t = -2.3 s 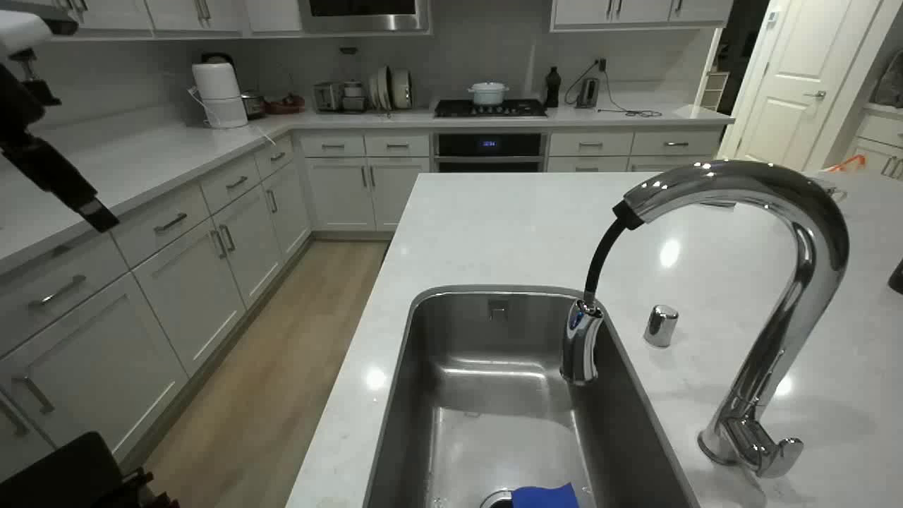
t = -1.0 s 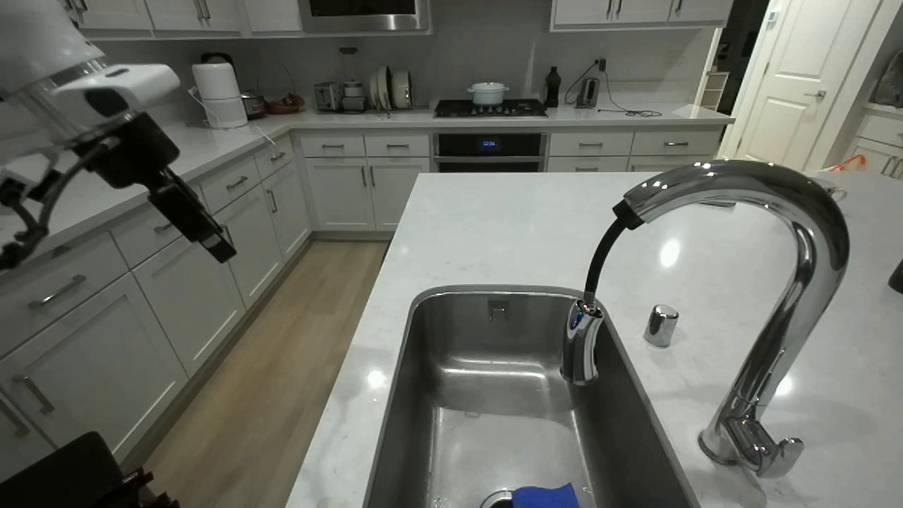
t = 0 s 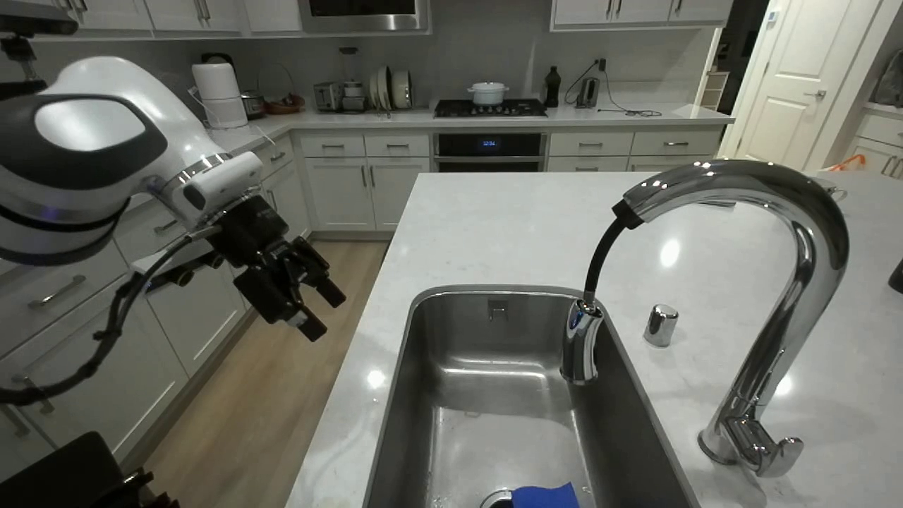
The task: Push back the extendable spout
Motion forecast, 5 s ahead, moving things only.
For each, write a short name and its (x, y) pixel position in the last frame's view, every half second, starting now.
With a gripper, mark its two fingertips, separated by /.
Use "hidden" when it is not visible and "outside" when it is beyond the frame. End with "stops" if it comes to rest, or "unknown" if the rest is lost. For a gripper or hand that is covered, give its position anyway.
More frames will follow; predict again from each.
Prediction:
chrome faucet spray head: (581, 343) (581, 343) (581, 343) (581, 343) (581, 343) (584, 341) (587, 339) (583, 337) (574, 327) (566, 318) (547, 305)
gripper: (322, 331)/(338, 302) (360, 347)/(377, 317) (407, 355)/(418, 327) (474, 361)/(475, 332) (525, 348)/(516, 325) (563, 343)/(549, 323) (587, 341)/(571, 322) (601, 346)/(587, 329) (605, 344)/(597, 335) (594, 334)/(587, 324) (564, 316)/(556, 307)

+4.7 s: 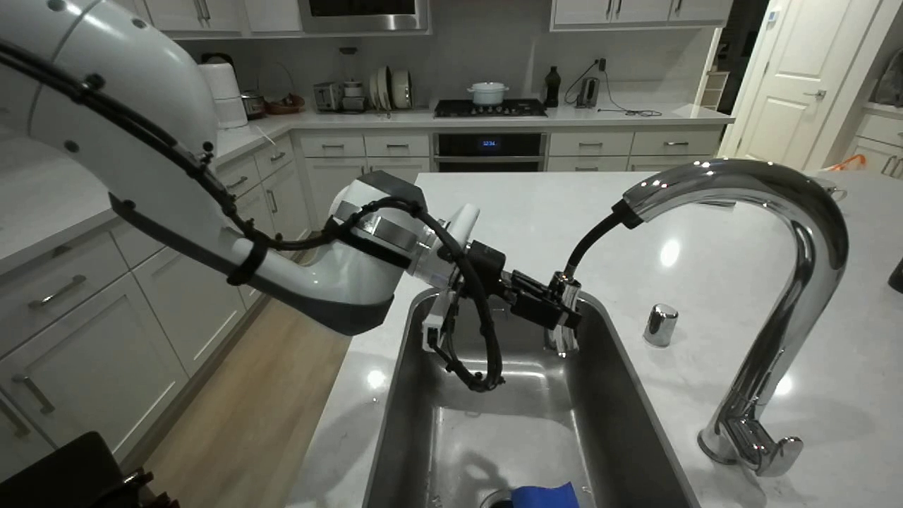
chrome faucet spray head: (562, 313) (542, 304) (546, 306) (561, 303) (576, 296) (579, 286) (574, 268) (594, 257) (598, 254) (585, 252) (586, 253)
gripper: (580, 324)/(573, 315) (556, 314)/(547, 304) (565, 321)/(553, 309) (581, 316)/(563, 305) (602, 305)/(581, 295) (604, 299)/(582, 289) (599, 280)/(577, 270) (622, 266)/(597, 257) (627, 262)/(601, 253) (614, 259)/(589, 248) (620, 250)/(595, 238)

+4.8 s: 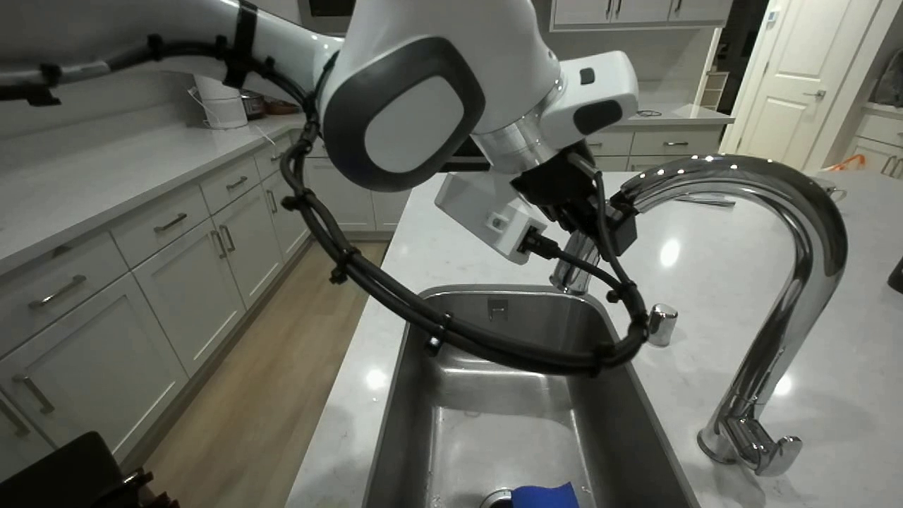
gripper: (614, 256)/(589, 243) (641, 236)/(598, 217) (650, 233)/(583, 212) (627, 231)/(568, 215) (631, 269)/(581, 254) (629, 262)/(586, 249) (566, 286)/(541, 264) (532, 292)/(518, 269) (462, 298)/(470, 280) (454, 290)/(484, 270) (504, 295)/(524, 264)

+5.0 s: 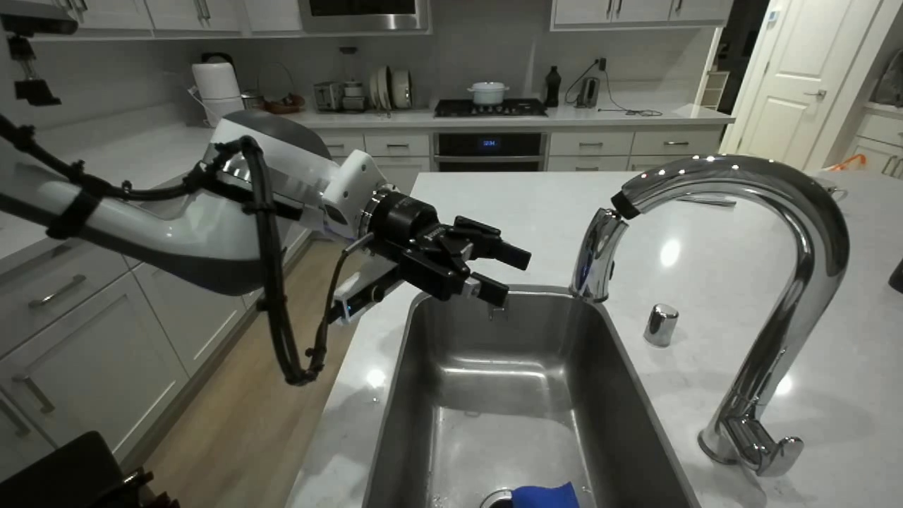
chrome faucet spray head: (597, 254) (597, 254) (597, 254) (597, 254) (597, 254) (597, 254) (599, 254) (597, 254) (582, 258) (571, 255) (561, 252)
gripper: (504, 295)/(524, 264) (515, 284)/(519, 258) (539, 275)/(535, 253) (557, 285)/(547, 263) (578, 292)/(566, 271) (591, 278)/(578, 259) (598, 273)/(591, 263) (597, 275)/(590, 263) (582, 279)/(576, 263) (559, 281)/(559, 261) (542, 280)/(548, 257)

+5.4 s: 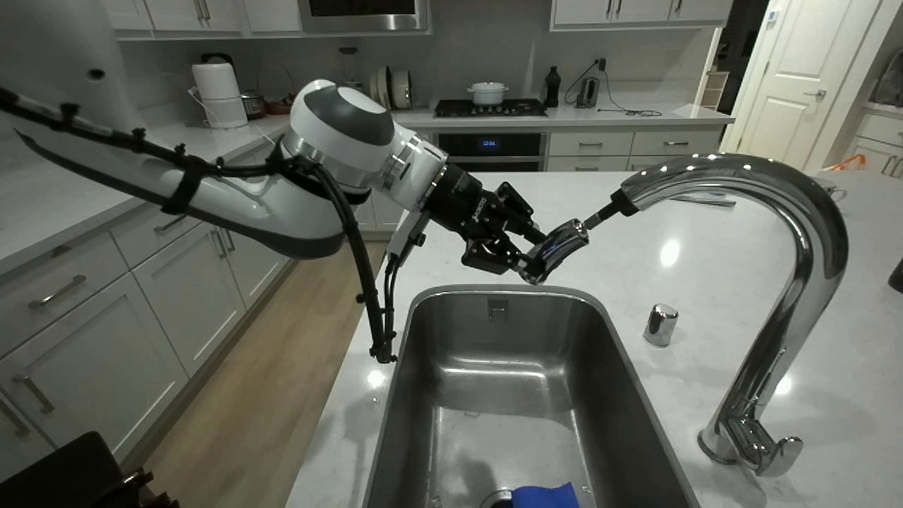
chrome faucet spray head: (553, 250) (560, 248) (567, 247) (575, 246) (590, 249) (598, 250) (598, 253) (590, 253) (582, 252) (581, 246) (580, 243)
gripper: (540, 271)/(546, 247) (547, 258)/(555, 233) (546, 252)/(555, 228) (558, 268)/(566, 247) (582, 272)/(585, 255) (590, 271)/(591, 255) (595, 266)/(599, 249) (583, 270)/(590, 251) (574, 266)/(584, 245) (571, 259)/(583, 238) (573, 254)/(586, 232)

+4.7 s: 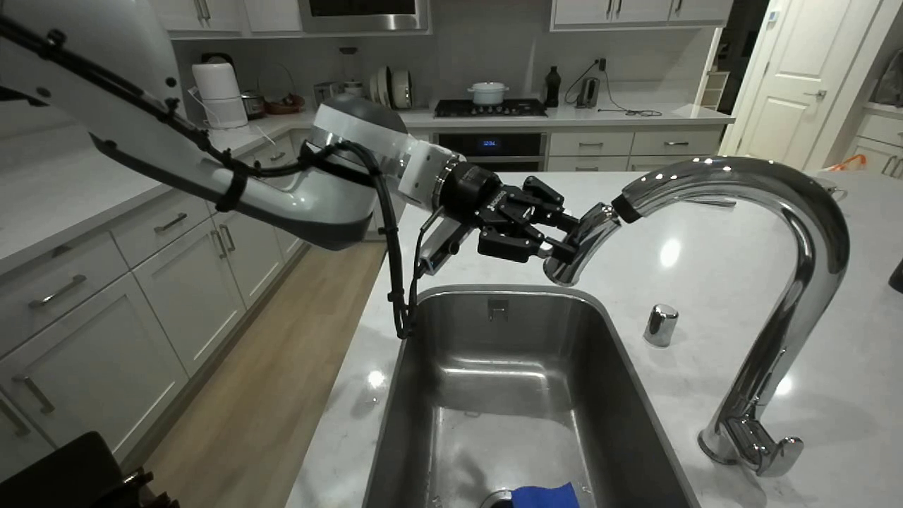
chrome faucet spray head: (581, 244) (580, 243) (597, 255) (604, 260) (604, 260) (604, 260) (604, 260) (604, 260) (611, 264) stops
gripper: (573, 256)/(585, 234) (573, 253)/(587, 231) (590, 238)/(604, 213) (585, 253)/(605, 221) (538, 295)/(553, 260) (505, 310)/(523, 286) (499, 313)/(518, 288) (533, 311)/(557, 275) (570, 307)/(592, 265) (609, 283)/(613, 265) (619, 278)/(619, 278)

